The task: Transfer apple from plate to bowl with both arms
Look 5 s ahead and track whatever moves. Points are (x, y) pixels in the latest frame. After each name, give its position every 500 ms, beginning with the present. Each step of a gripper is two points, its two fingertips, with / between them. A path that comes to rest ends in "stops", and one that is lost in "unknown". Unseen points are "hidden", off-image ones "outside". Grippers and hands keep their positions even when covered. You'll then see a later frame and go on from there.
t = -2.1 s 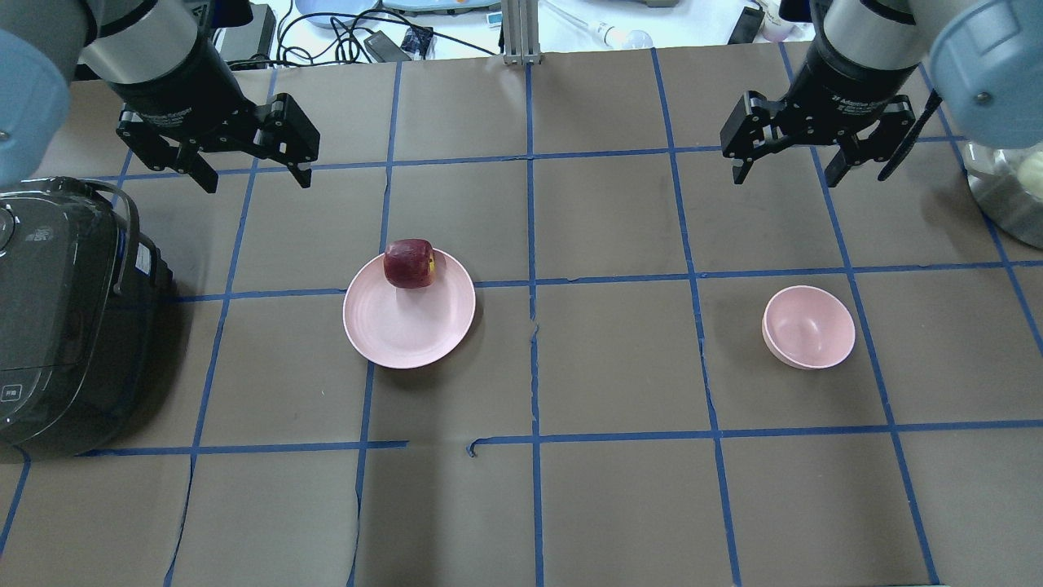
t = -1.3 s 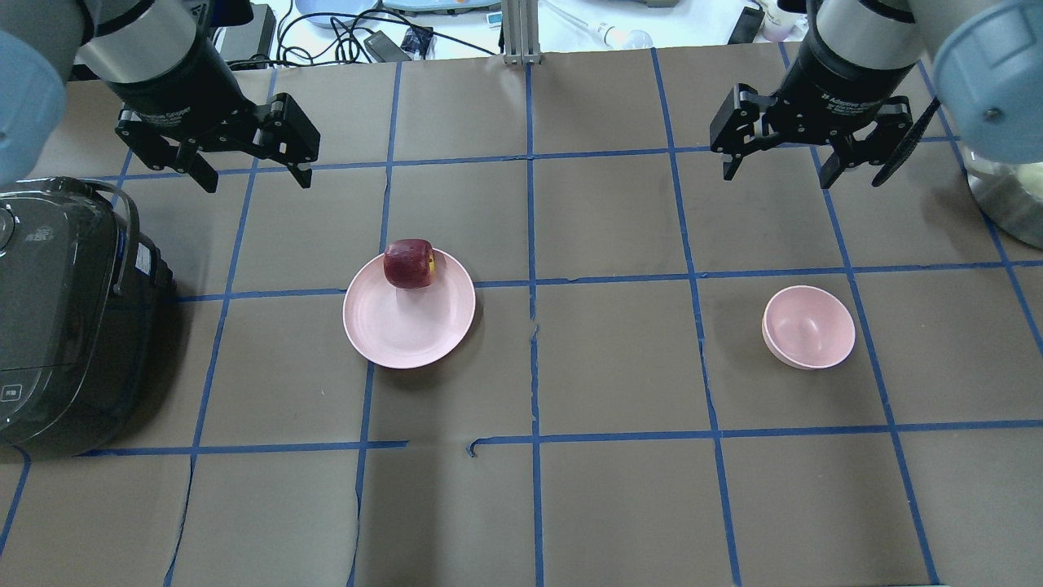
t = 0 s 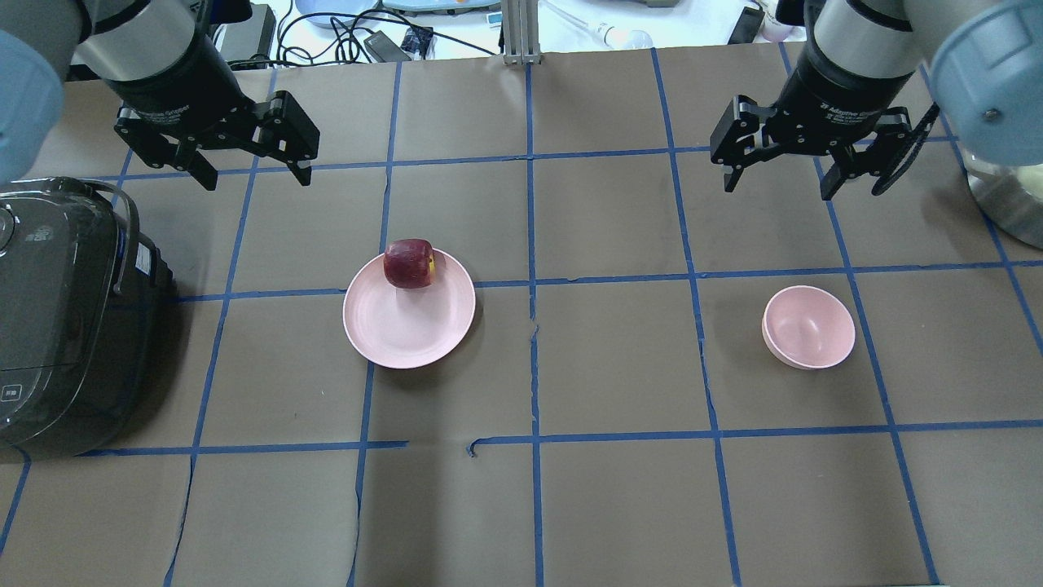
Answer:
red apple: (409, 263) (409, 263) (409, 263) (409, 263) (409, 263) (409, 263) (409, 263) (409, 258) (403, 244) (390, 236) (381, 236)
small pink bowl: (808, 328) (808, 328) (808, 328) (808, 328) (808, 328) (808, 328) (808, 328) (808, 324) (791, 312) (701, 314) (654, 333)
robot's left gripper: (220, 184)/(306, 179) (232, 186)/(316, 182) (254, 177)/(334, 173) (292, 188)/(363, 185) (343, 225)/(404, 224) (370, 244)/(427, 244) (384, 255)/(439, 255) (393, 258)/(435, 258) (387, 238)/(430, 238) (371, 230)/(415, 231) (361, 232)/(407, 234)
robot's right gripper: (731, 185)/(819, 193) (732, 196)/(820, 203) (741, 193)/(828, 198) (813, 203)/(897, 204) (841, 262)/(909, 261) (821, 317)/(882, 317) (807, 344)/(864, 345) (827, 346)/(837, 346) (825, 320)/(830, 320) (730, 327)/(734, 328) (672, 353)/(676, 354)

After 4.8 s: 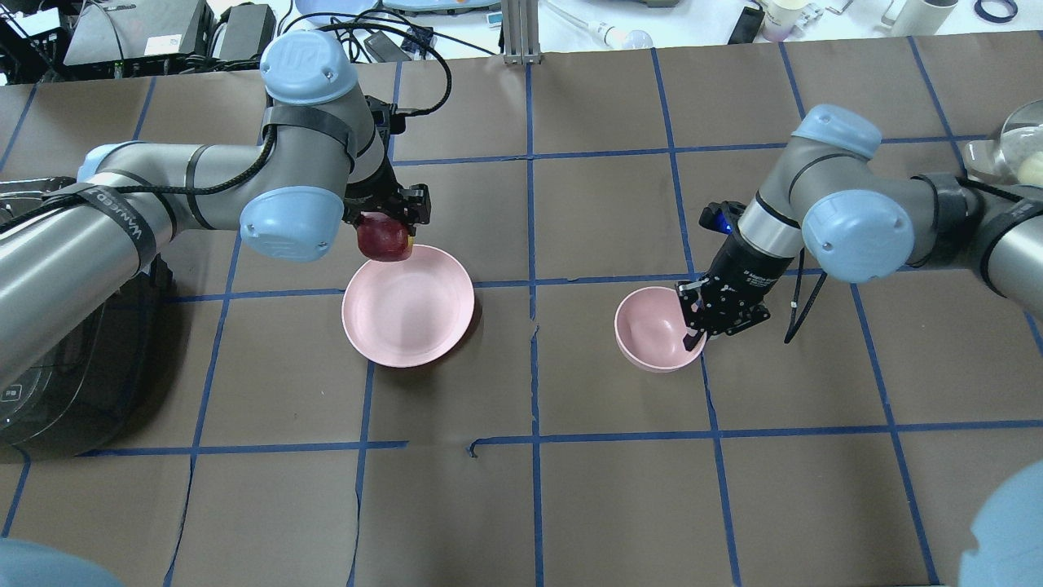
red apple: (385, 236) (377, 235) (403, 236) (473, 255) (572, 292) (631, 318) hidden hidden (649, 345) stops
robot's left gripper: (366, 230)/(411, 231) (359, 228)/(405, 230) (372, 224)/(419, 227) (435, 241)/(484, 237) (553, 287)/(603, 276) (602, 313)/(652, 301) (609, 323)/(655, 312) (615, 330)/(660, 319) (619, 333)/(664, 322) (619, 332)/(668, 320) (616, 313)/(680, 299)
robot's right gripper: (690, 344)/(694, 345) (670, 354)/(675, 356) (668, 329)/(709, 336) (710, 275)/(777, 282) (780, 265)/(854, 264) (820, 257)/(901, 255) (833, 257)/(915, 254) (836, 252)/(919, 249) (842, 252)/(926, 248) (847, 253)/(932, 248) (852, 253)/(938, 247)

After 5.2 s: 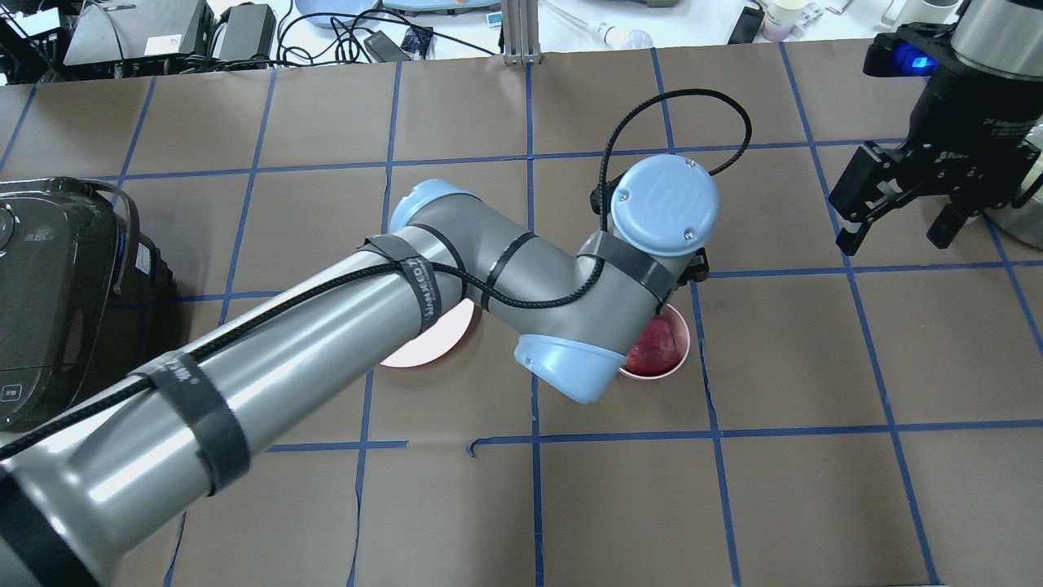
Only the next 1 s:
robot's left gripper: (601, 296)/(667, 284) (472, 243)/(542, 241) (297, 195)/(373, 198)
robot's right gripper: (846, 249)/(931, 243) (804, 193)/(887, 187) (720, 179)/(801, 176)

